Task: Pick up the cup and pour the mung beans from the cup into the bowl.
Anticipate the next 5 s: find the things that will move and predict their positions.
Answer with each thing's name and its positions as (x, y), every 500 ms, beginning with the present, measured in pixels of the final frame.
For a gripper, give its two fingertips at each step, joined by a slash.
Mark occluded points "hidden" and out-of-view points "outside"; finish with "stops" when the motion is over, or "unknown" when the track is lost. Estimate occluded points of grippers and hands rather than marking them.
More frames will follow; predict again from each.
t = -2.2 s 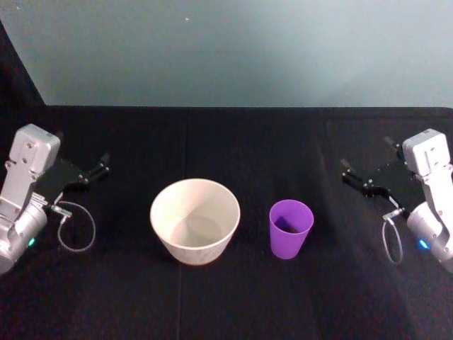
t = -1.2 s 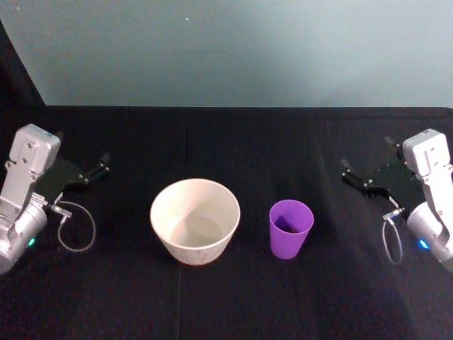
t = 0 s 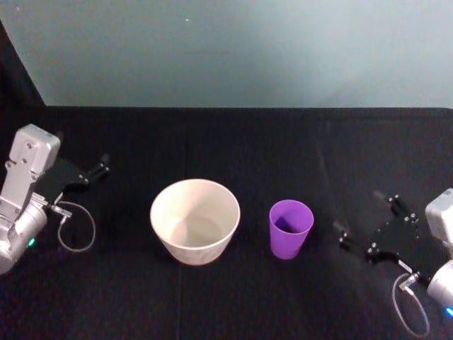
purple cup: (290, 228) (290, 228) (290, 228) (290, 228) (290, 227) (290, 225) (289, 209) (287, 182) (286, 156) stops
robot's right gripper: (337, 229)/(374, 199) (313, 259)/(346, 225) (286, 249)/(319, 218) (269, 241)/(302, 213) (265, 236)/(299, 209) (268, 234)/(294, 213) (270, 211)/(296, 190) (265, 179)/(291, 159) (264, 161)/(291, 141) stops

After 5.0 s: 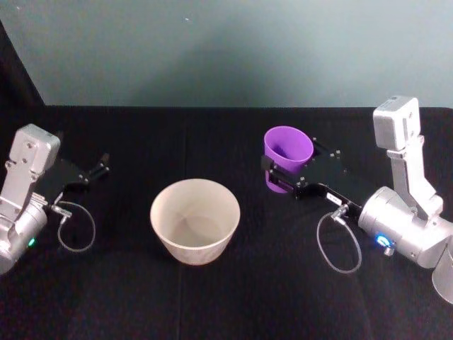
purple cup: (287, 158) (287, 158) (287, 158) (287, 158) (287, 158) (286, 158) (284, 158) (272, 158) (250, 163) (234, 171) (227, 178)
robot's right gripper: (265, 163)/(291, 143) (265, 163)/(291, 143) (265, 163)/(291, 143) (265, 163)/(291, 143) (265, 163)/(291, 143) (265, 163)/(291, 143) (265, 163)/(291, 143) (254, 168)/(279, 140) (238, 180)/(255, 146) (224, 187)/(231, 151) (219, 193)/(218, 158)

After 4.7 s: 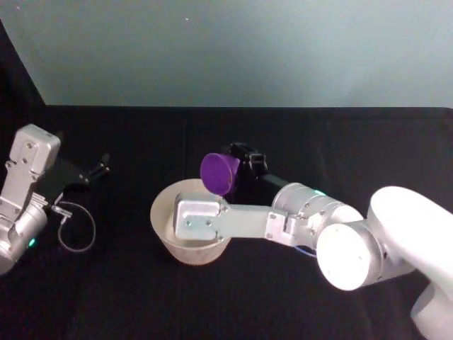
purple cup: (229, 174) (225, 180) (221, 180) (219, 181) (218, 181) stops
mung beans: hidden hidden (217, 192) (212, 196) (209, 198) (203, 203) (197, 216) (196, 224) (196, 226) stops
robot's right gripper: (221, 189)/(224, 153) (217, 195)/(214, 161) (215, 196)/(207, 163) (216, 197)/(205, 167) (215, 196)/(203, 166) (214, 195)/(202, 165) (214, 193)/(200, 164) (215, 194)/(200, 166) (216, 194)/(200, 166) (218, 193)/(201, 167) (216, 193)/(196, 168)

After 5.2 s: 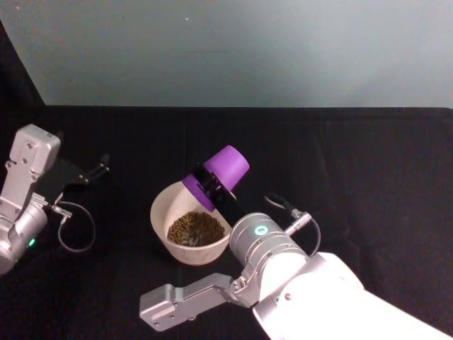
purple cup: (215, 178) (226, 173) (237, 168) (262, 160) (281, 152) (285, 159) (280, 170) (274, 180) (269, 188) (269, 193) (268, 196)
robot's right gripper: (216, 192)/(195, 168) (220, 188)/(194, 168) (228, 186)/(213, 157) (256, 174)/(267, 140) (263, 163)/(289, 135) (269, 161)/(295, 141) (255, 180)/(278, 164) (250, 188)/(273, 171) (250, 191)/(273, 174) (247, 195)/(276, 172) (251, 173)/(285, 149)

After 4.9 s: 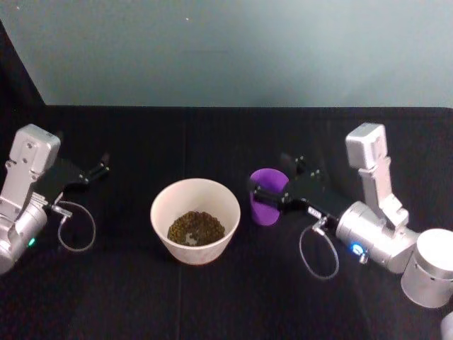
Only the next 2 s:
robot's right gripper: (248, 184)/(281, 160) (290, 131)/(329, 108) (320, 159)/(359, 140) (319, 167)/(358, 150) (318, 167)/(357, 150)

